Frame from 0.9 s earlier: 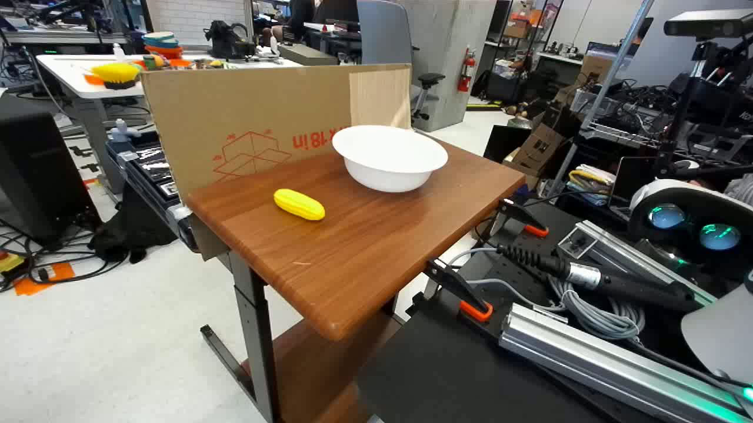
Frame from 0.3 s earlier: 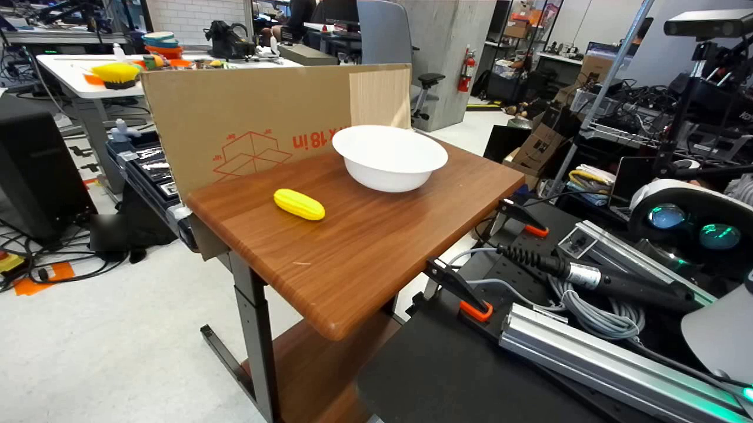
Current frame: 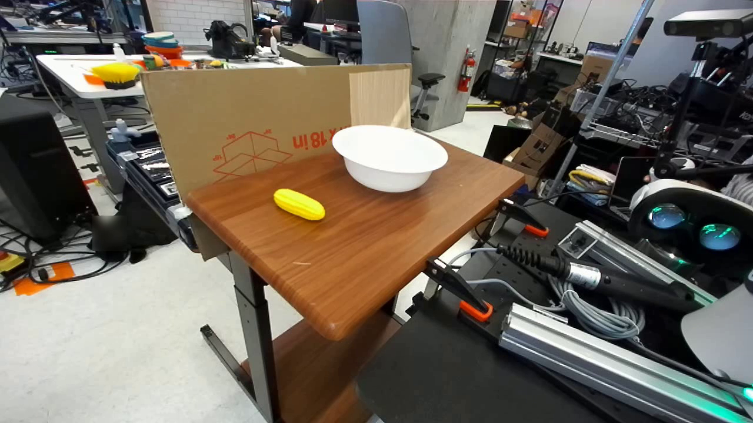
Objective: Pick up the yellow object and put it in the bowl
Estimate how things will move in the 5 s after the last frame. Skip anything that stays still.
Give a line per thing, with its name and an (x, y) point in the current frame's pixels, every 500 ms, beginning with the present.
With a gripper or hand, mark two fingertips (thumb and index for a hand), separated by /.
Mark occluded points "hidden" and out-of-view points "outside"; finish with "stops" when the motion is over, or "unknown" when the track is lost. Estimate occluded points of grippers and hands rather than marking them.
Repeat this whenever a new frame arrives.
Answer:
white VR controller: hidden (626, 187) (605, 219) hidden hidden hidden hidden hidden hidden (595, 213) hidden
gripper: outside outside outside (395, 0)/outside (377, 56)/(340, 55) (370, 99)/(335, 109) (372, 119)/(344, 139) (372, 137)/(351, 165) (367, 132)/(347, 163) (366, 130)/(346, 160) (338, 139)/(315, 171)

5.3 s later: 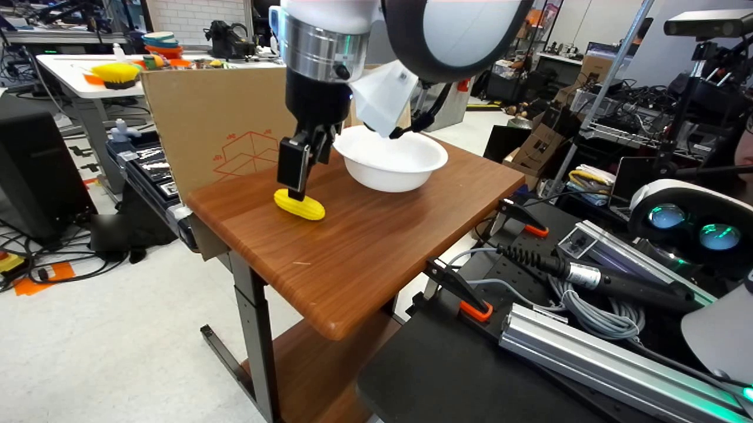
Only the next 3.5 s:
yellow toy corn cob: (299, 204) (299, 204) (294, 178) (289, 149) (284, 120) (326, 117) (368, 115) (401, 113)
white VR controller: hidden hidden hidden hidden (626, 172) (609, 185) (591, 199) (578, 210)
human hand: outside outside outside outside (628, 172)/(606, 176) (614, 189)/(596, 193) (599, 207)/(587, 209) (587, 221)/(579, 222)
gripper: (321, 160)/(298, 194) (309, 193)/(284, 230) (312, 210)/(299, 226) (305, 201)/(297, 212) (311, 124)/(300, 131) (410, 103)/(401, 107) (436, 118)/(428, 123) (409, 123)/(401, 129)

